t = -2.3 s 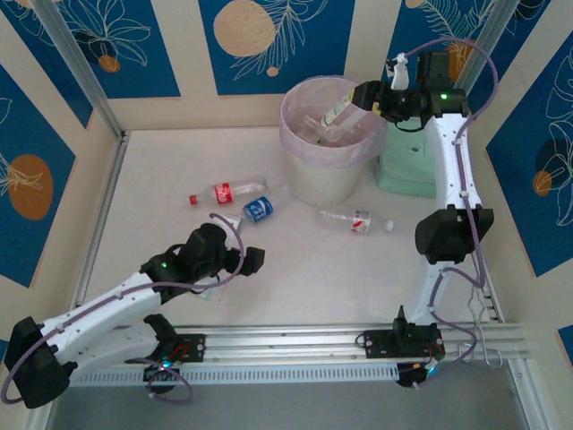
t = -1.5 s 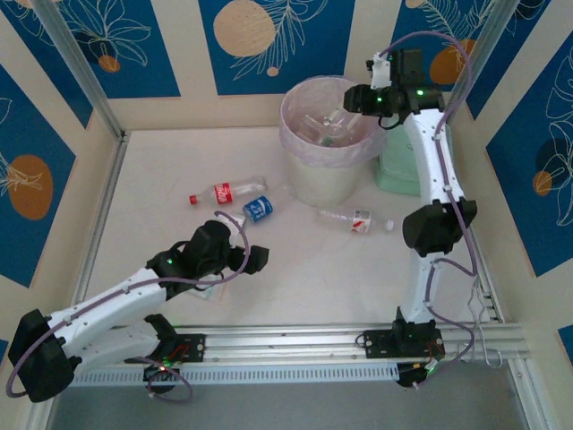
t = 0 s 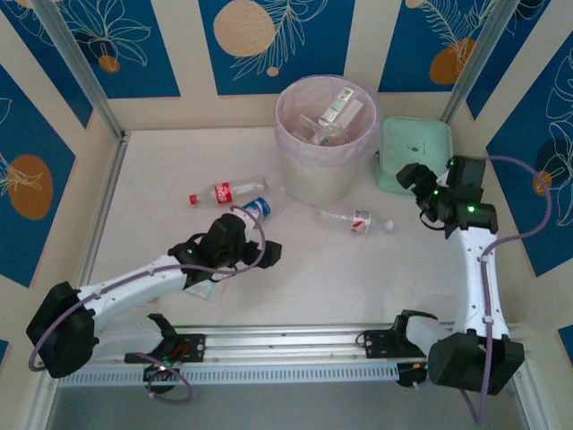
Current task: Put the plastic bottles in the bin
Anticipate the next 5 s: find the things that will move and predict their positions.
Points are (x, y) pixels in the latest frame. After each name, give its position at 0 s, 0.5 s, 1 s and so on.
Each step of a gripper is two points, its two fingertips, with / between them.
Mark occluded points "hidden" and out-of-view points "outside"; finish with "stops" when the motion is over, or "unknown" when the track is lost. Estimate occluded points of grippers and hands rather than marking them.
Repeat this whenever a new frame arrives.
white-capped bottle with red and white label: (353, 220) (353, 220) (352, 222) (351, 205) (354, 155) (357, 106) (343, 74) (319, 84) (316, 102) stops
robot's left gripper: (250, 237)/(277, 246) (249, 240)/(276, 248) (246, 241)/(272, 248) (246, 242)/(273, 249) (263, 214)/(289, 230) (252, 229)/(279, 239) (237, 232)/(265, 241) stops
robot's right gripper: (404, 176)/(422, 198) (378, 207)/(385, 237) (367, 212)/(373, 240) (377, 212)/(380, 228) (384, 200)/(393, 211) (424, 102)/(440, 109) (351, 47)/(366, 47) (326, 63)/(339, 63) (330, 68)/(354, 71) (315, 59)/(329, 57) (312, 86)/(324, 82)

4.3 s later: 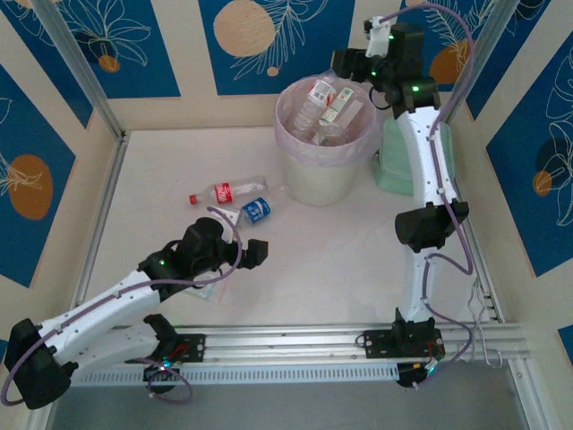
clear bottle with blue label: (265, 205) (265, 205) (265, 205) (265, 205) (265, 205) (265, 205) (265, 208) (281, 222) (293, 227) (303, 229) (321, 203)
robot's left gripper: (236, 233)/(264, 242) (235, 234)/(263, 243) (236, 236)/(265, 244) (234, 231)/(263, 240) (235, 205)/(262, 218) (245, 207)/(263, 220) (249, 211)/(259, 218) (256, 225)/(266, 231) (278, 240)/(287, 247) (282, 238)/(291, 245) (274, 229)/(296, 245)
robot's right gripper: (336, 58)/(354, 57) (308, 81)/(321, 77) (321, 104)/(333, 102) (319, 88)/(340, 88) (357, 120)/(387, 125) (377, 189)/(402, 199) (376, 206)/(393, 221) (333, 211)/(348, 220) (315, 207)/(332, 212) (313, 208)/(329, 213) (330, 187)/(341, 191)

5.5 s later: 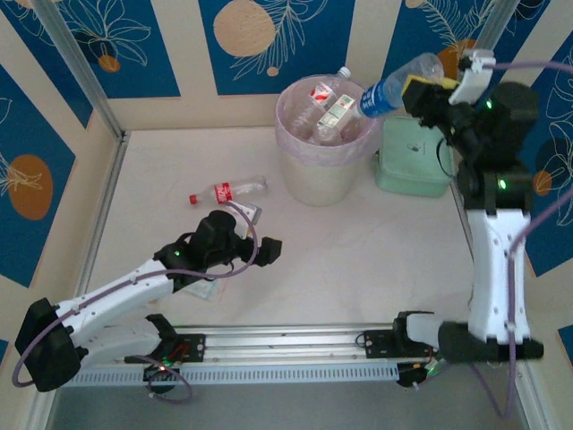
white bin with pink liner: (328, 138) (327, 138) (323, 139) (316, 140) (311, 140) (308, 140) (305, 140) (305, 140) (310, 140) stops
clear bottle with green and white label: (337, 118) (329, 117) (320, 118) (309, 119) (305, 120) (302, 120) (299, 121) (301, 120) (308, 121) stops
white-capped bottle with red and white label: (316, 103) (312, 101) (304, 97) (293, 95) (289, 95) (287, 95) (285, 96) (288, 94) (303, 92) (310, 92) (310, 92)
clear bottle with blue label: (398, 87) (363, 112) (346, 125) (337, 128) (333, 128) (330, 127) (328, 128) (328, 131) (328, 135) stops
robot's left gripper: (252, 229)/(279, 242) (243, 233)/(271, 243) (244, 234)/(272, 245) (243, 234)/(271, 244) (244, 235)/(271, 245) (244, 233)/(272, 243) (244, 231)/(272, 240) (217, 222)/(246, 220) (200, 214)/(225, 196) (211, 213)/(226, 187) (221, 204)/(231, 179)
robot's right gripper: (412, 80)/(431, 81) (372, 93)/(386, 96) (344, 106)/(356, 108) (349, 108)/(359, 112) (333, 111)/(346, 114) (346, 101)/(375, 106) (344, 95)/(354, 96) (342, 110)/(351, 111) (342, 123)/(359, 124) (356, 135)/(386, 137) (377, 150)/(404, 155)

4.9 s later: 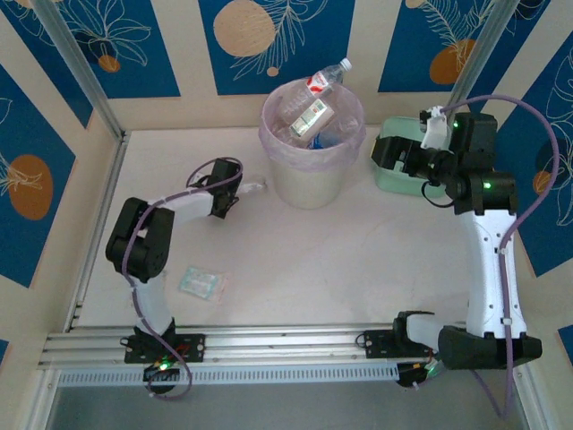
red-capped cola bottle: (230, 189) (225, 190) (220, 184) (237, 195) (258, 204) (272, 202) (302, 166) (352, 94) (372, 72) (362, 88) (357, 89)
robot's left gripper: (220, 205)/(231, 178) (221, 202)/(227, 185) (212, 190)/(222, 179) (232, 193)/(245, 195) (264, 209)/(274, 216) (273, 205)/(282, 213) (271, 181)/(294, 195) (237, 159)/(266, 160) (238, 136)/(266, 129) (246, 127)/(273, 118) (248, 128)/(271, 119)
robot's right gripper: (376, 148)/(403, 153) (381, 151)/(407, 158) (375, 154)/(398, 159) (306, 151)/(327, 149) (271, 166)/(292, 160) (271, 169)/(287, 166) (292, 144)/(296, 143) (397, 43)/(404, 46) (396, 44)/(405, 47) (367, 54)/(376, 53) (359, 59)/(368, 58)

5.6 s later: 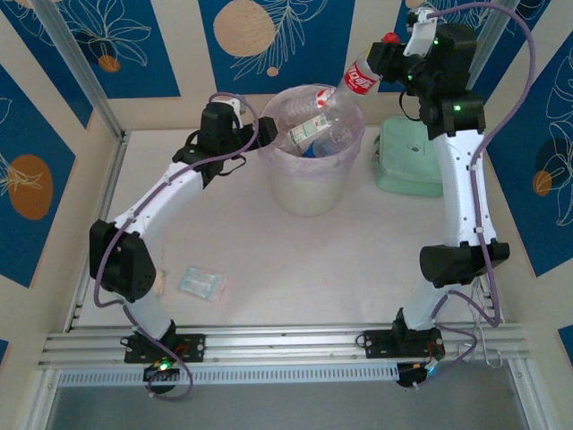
white bin with pink liner: (311, 148) (299, 147) (298, 151) (296, 151) (293, 151) (291, 151) (292, 151) (284, 150) (278, 147) stops
clear bottle with green and white label: (306, 133) (294, 129) (292, 133) (291, 134) (289, 134) (287, 133) (287, 133) (279, 131) (272, 129) stops
white-capped bottle with red and white label: (316, 103) (292, 99) (292, 101) (293, 103) (291, 104) (290, 105) (290, 103) (285, 99) (276, 94) stops
clear bottle with blue label: (326, 144) (314, 142) (314, 146) (311, 147) (308, 148) (306, 148) (307, 147) (298, 146) (290, 142) (286, 141) (283, 139)
red-capped cola bottle: (352, 90) (315, 102) (308, 119) (306, 123) (304, 123) (302, 123) (301, 122) (290, 121) (278, 123) stops
robot's left gripper: (250, 133)/(272, 126) (247, 136)/(268, 129) (247, 140)/(268, 133) (247, 141)/(267, 133) (238, 133)/(262, 124) (238, 127)/(264, 119) (237, 126)/(263, 119) (231, 126)/(259, 118) stops
robot's right gripper: (372, 48)/(382, 48) (338, 47)/(346, 47) (332, 89)/(340, 91) (338, 85)/(344, 89) (330, 89)/(335, 94) (321, 105)/(341, 115) (350, 90)/(368, 97) (323, 101)/(330, 104) (311, 111)/(318, 113) (300, 121)/(308, 122) (331, 87)/(349, 89)

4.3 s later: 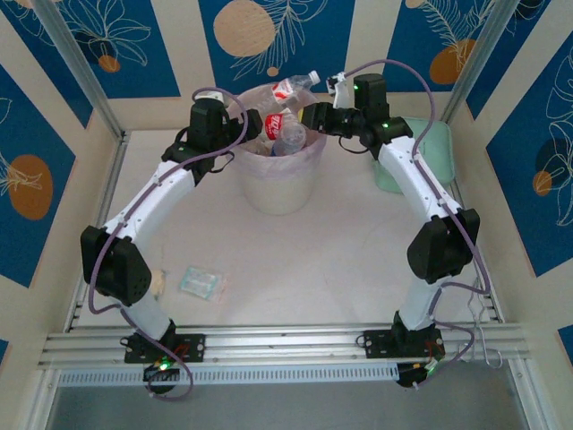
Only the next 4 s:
clear bottle with blue label: (287, 142) (284, 140) (281, 138) (279, 138) (275, 140) (275, 140) (274, 141) stops
robot's left gripper: (227, 128)/(256, 118) (228, 129)/(256, 120) (228, 129)/(256, 121) (229, 129)/(256, 121) (225, 128)/(255, 121) (205, 117)/(240, 113) (231, 130)/(267, 133) (217, 147)/(251, 147) (177, 161)/(215, 162)
robot's right gripper: (300, 119)/(306, 120) (318, 109)/(338, 112) (325, 49)/(340, 51) (308, 83)/(317, 83) (305, 82)/(321, 81) (343, 103)/(364, 104) (374, 165)/(394, 170) (377, 189)/(396, 197) (378, 202)/(408, 210)

